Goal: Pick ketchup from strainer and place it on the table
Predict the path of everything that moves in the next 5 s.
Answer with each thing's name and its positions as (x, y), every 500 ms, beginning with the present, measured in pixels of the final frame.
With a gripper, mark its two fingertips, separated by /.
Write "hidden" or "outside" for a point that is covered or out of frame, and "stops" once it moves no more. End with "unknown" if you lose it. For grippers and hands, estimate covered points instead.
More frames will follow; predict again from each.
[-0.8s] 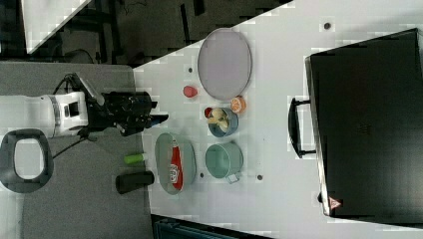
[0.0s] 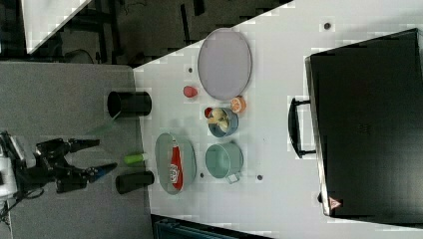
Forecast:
red ketchup bottle: (176, 167) (176, 167) (176, 167) (176, 167) (176, 167) (175, 167) (168, 169) (144, 173) (127, 162) (128, 145) (162, 141)
black robot gripper: (100, 142)/(117, 165) (118, 148)/(126, 165) (135, 154)/(134, 165) (153, 160)/(143, 165) (181, 167)/(172, 170) (180, 163)/(178, 166) (174, 168)/(171, 171) (153, 174)/(149, 177) (137, 162)/(133, 165) (138, 144)/(135, 147) (172, 140)/(169, 143)

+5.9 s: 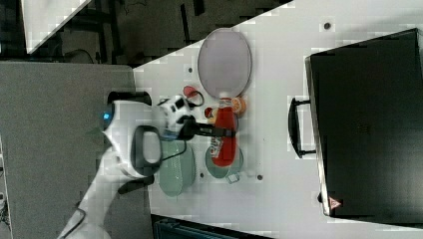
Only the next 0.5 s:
red ketchup bottle: (224, 135) (251, 137)
black robot gripper: (235, 132)/(233, 135) (251, 137)/(248, 140)

